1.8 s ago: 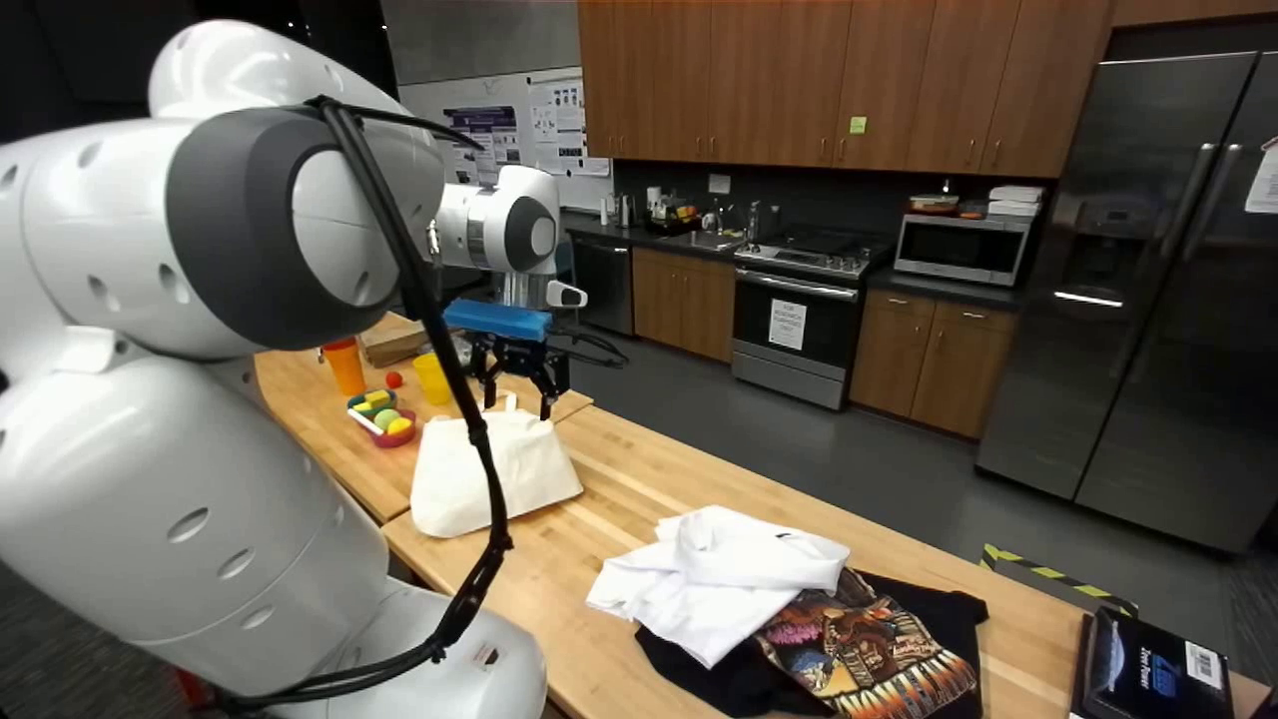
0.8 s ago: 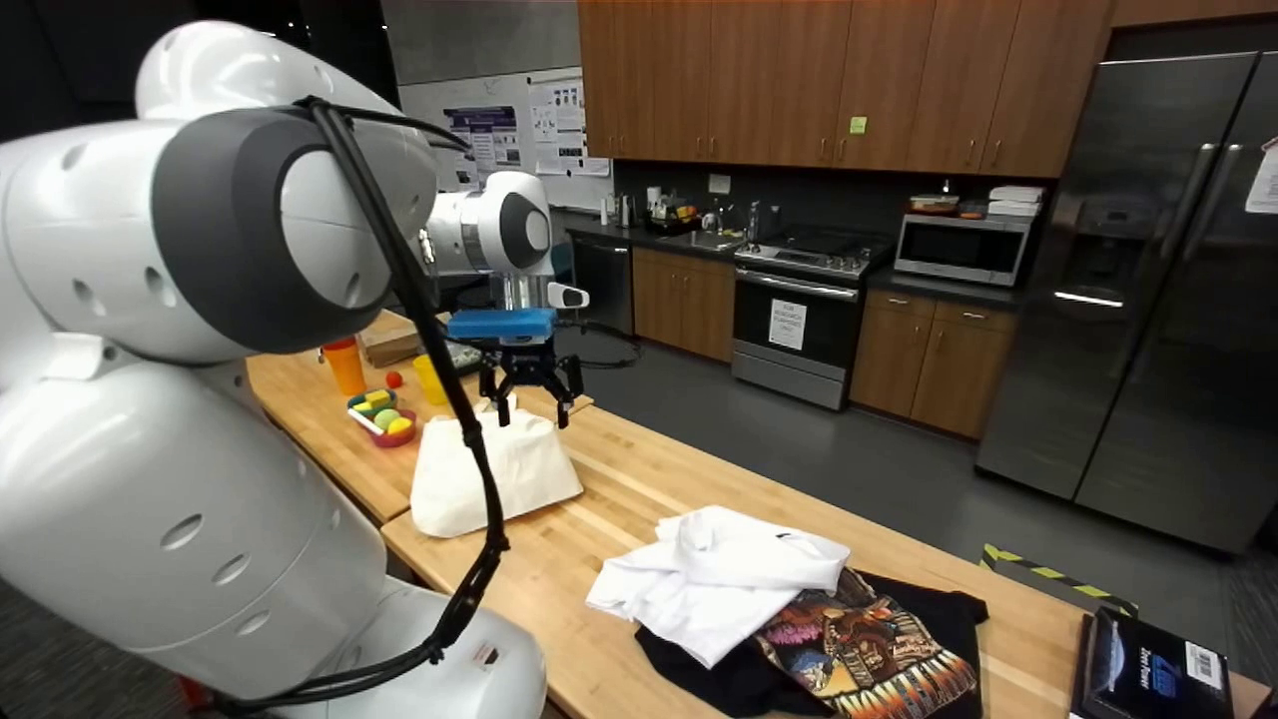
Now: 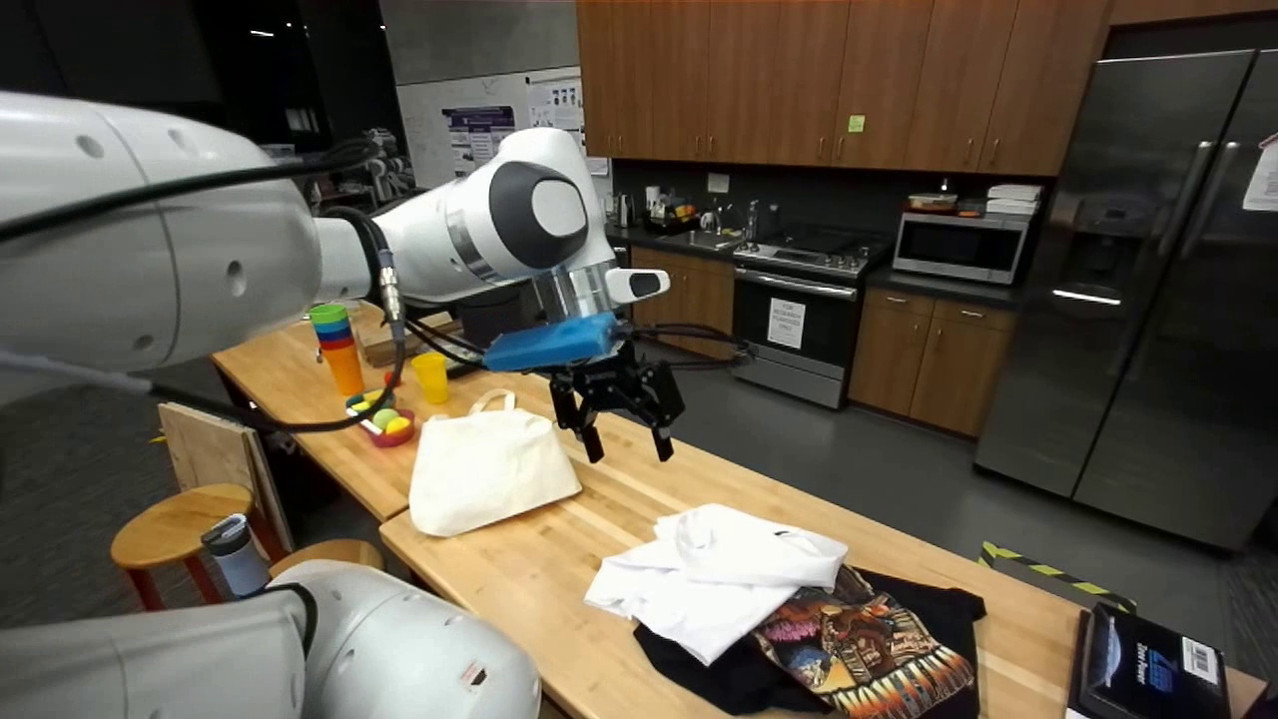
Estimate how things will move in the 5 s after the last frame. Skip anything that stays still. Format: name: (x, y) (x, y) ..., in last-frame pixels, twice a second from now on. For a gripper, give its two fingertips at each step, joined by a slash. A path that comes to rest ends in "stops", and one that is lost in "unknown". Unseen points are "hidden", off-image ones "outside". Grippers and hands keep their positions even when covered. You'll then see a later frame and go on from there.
gripper: (665, 460)/(601, 462) (659, 458)/(596, 463) (683, 418)/(622, 428) (756, 420)/(691, 405) (737, 528)/(678, 495) (749, 574)/(693, 554) (770, 566)/(724, 553) (755, 546)/(714, 537) (745, 555)/(715, 533) (738, 577)/(727, 546) (730, 612)/(732, 583)

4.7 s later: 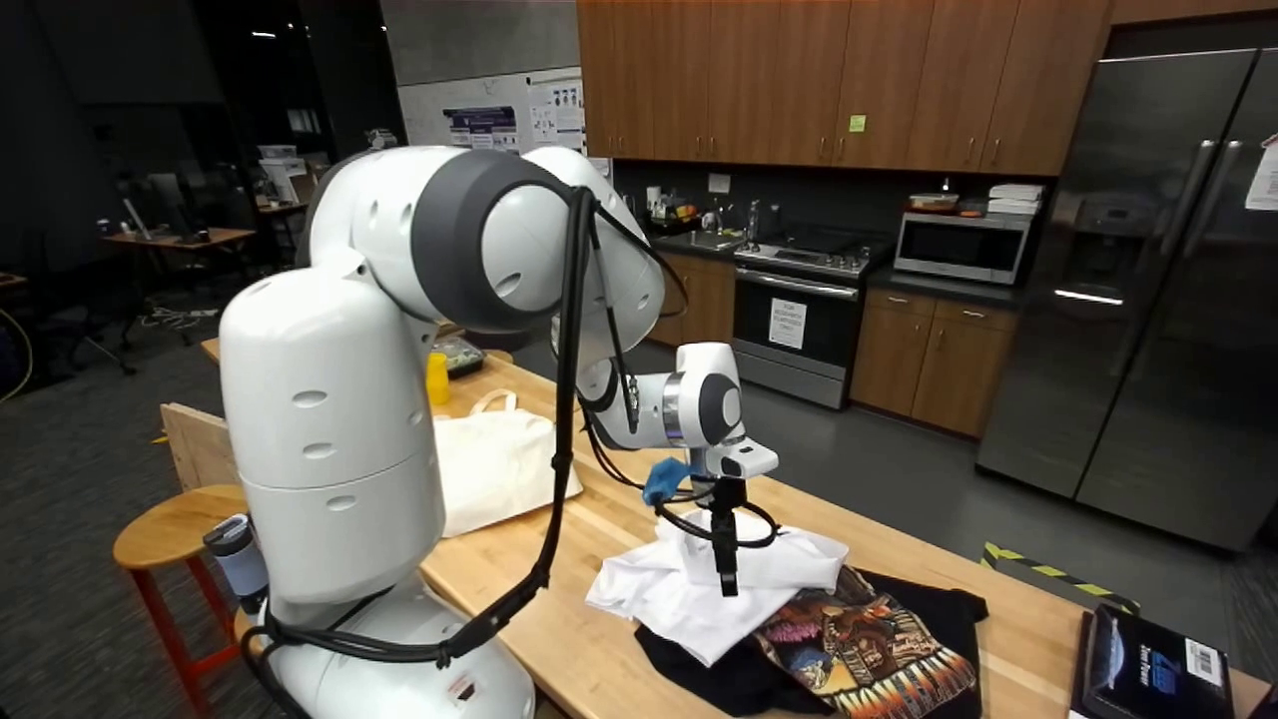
white shirt: (717, 577) (717, 579) (715, 577) (690, 563) (652, 542) (603, 515) (594, 512) stops
gripper: (731, 596)/(729, 567) (732, 613)/(735, 587) (736, 594)/(735, 586) (712, 525)/(711, 524) (626, 442)/(626, 442) (575, 403)/(575, 403) (554, 411)/(554, 410) (560, 410)/(554, 406) (579, 348)/(565, 331) (616, 340)/(607, 308) (634, 445)/(629, 408)

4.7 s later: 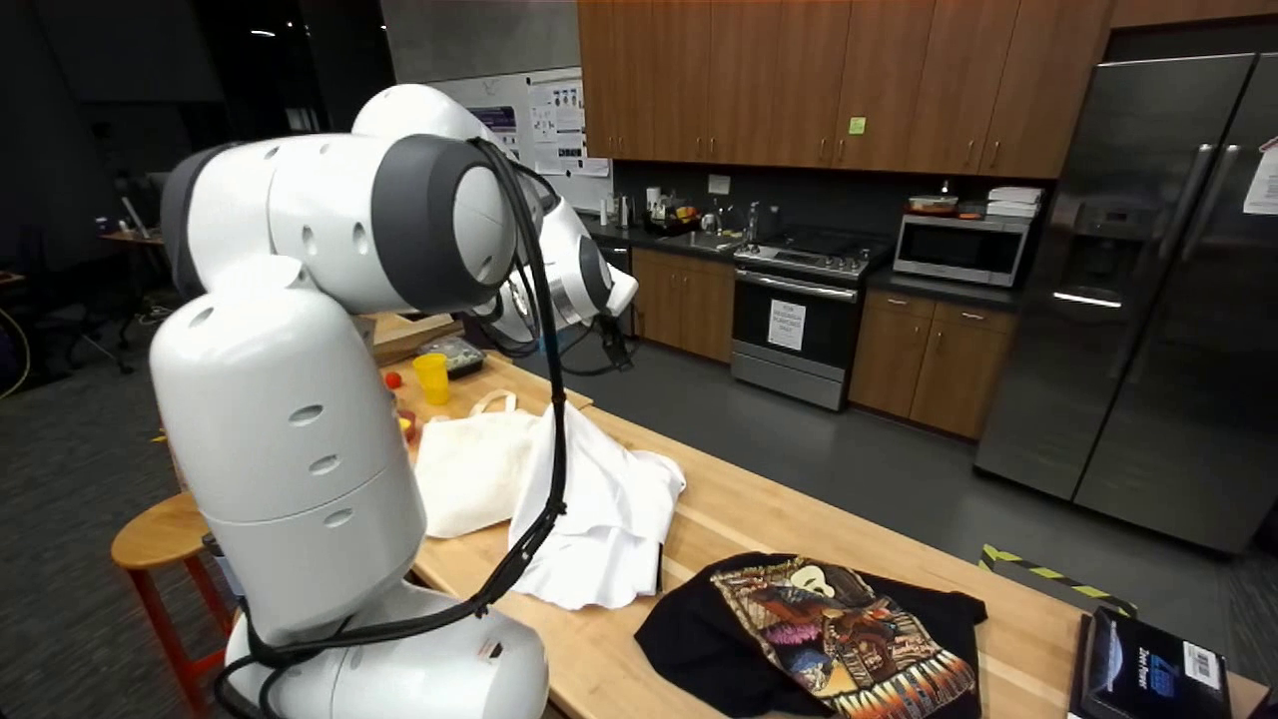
gripper: (629, 366)/(621, 332) (627, 483)/(624, 444) (618, 527)/(615, 483) (621, 553)/(604, 512) (661, 559)/(631, 531) (655, 558)/(625, 532) (659, 527)/(635, 495) (646, 532)/(629, 494) (641, 537)/(624, 498) (653, 542)/(633, 505) (648, 539)/(635, 517)

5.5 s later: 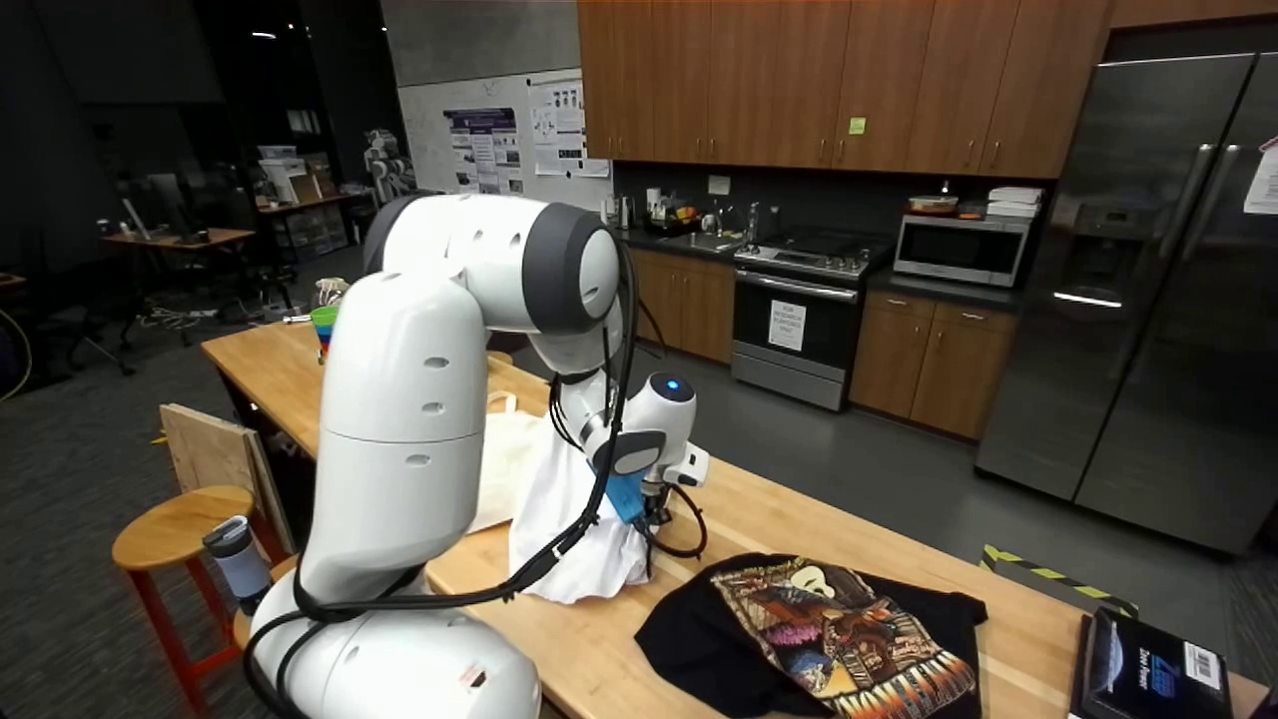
white shirt: (589, 507) (584, 501) (574, 494) (557, 485) (540, 477) stops
gripper: (641, 521)/(640, 520) (623, 488)/(622, 487) (566, 427)/(565, 426) (523, 393)/(522, 392) (509, 411)/(507, 410) (522, 413)/(508, 409) (523, 382)/(489, 378) (471, 413)/(424, 406) (474, 420)/(425, 415) (521, 435)/(472, 434) (584, 434)/(542, 422)

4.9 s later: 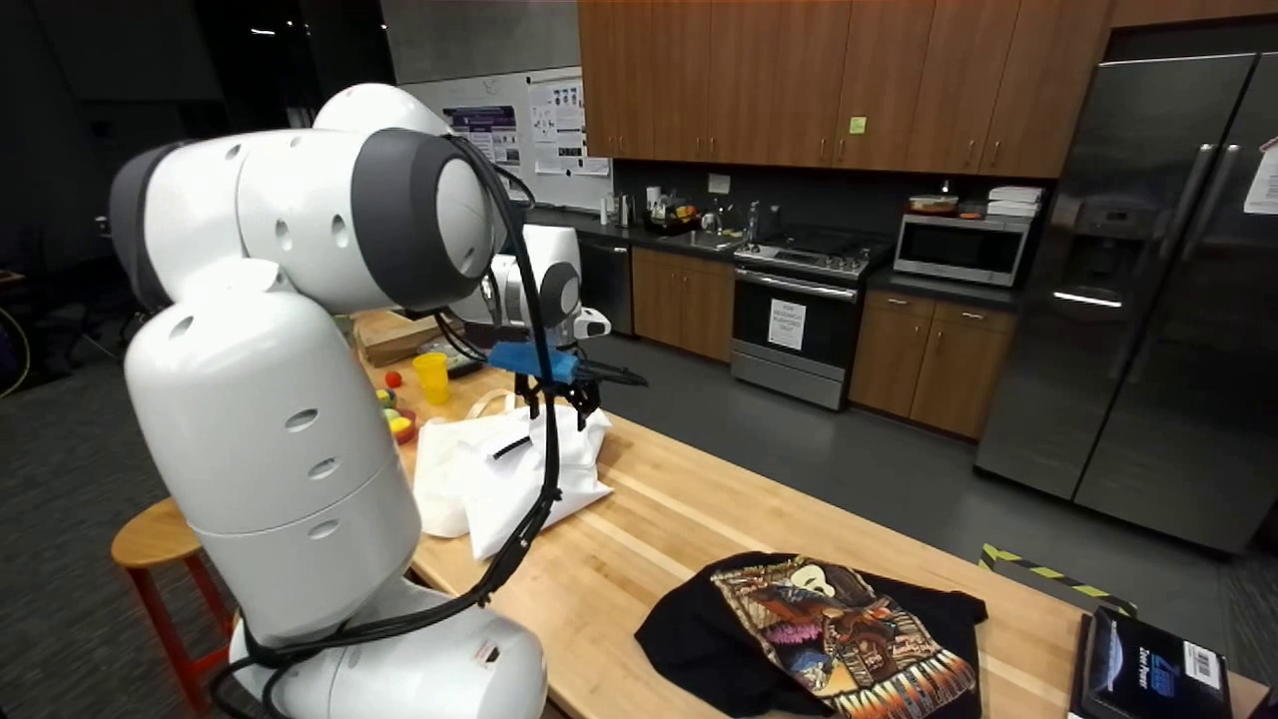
gripper: (580, 429)/(537, 419) (585, 470)/(547, 450) (587, 467)/(548, 448) (642, 441)/(606, 413) (714, 505)/(687, 452) (714, 541)/(702, 481) (735, 544)/(727, 490) (770, 566)/(761, 514) (769, 565)/(761, 514) (809, 544)/(800, 496) (823, 557)/(804, 519)

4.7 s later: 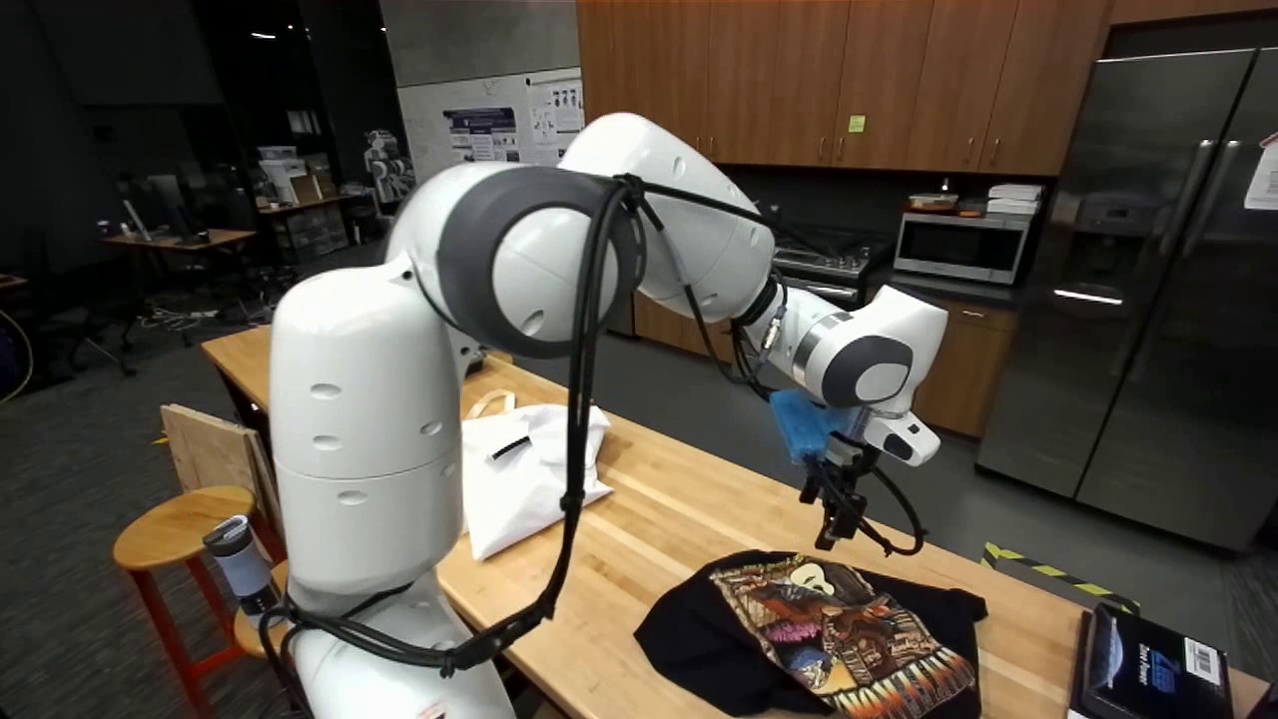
gripper: (820, 548)/(804, 505) (818, 567)/(798, 531) (785, 559)/(765, 525) (783, 569)/(762, 535) (782, 584)/(761, 555) (768, 557)/(761, 547) (732, 480)/(732, 479) (724, 464)/(718, 458) (733, 487)/(723, 469) (778, 542)/(764, 511) (794, 568)/(778, 534)

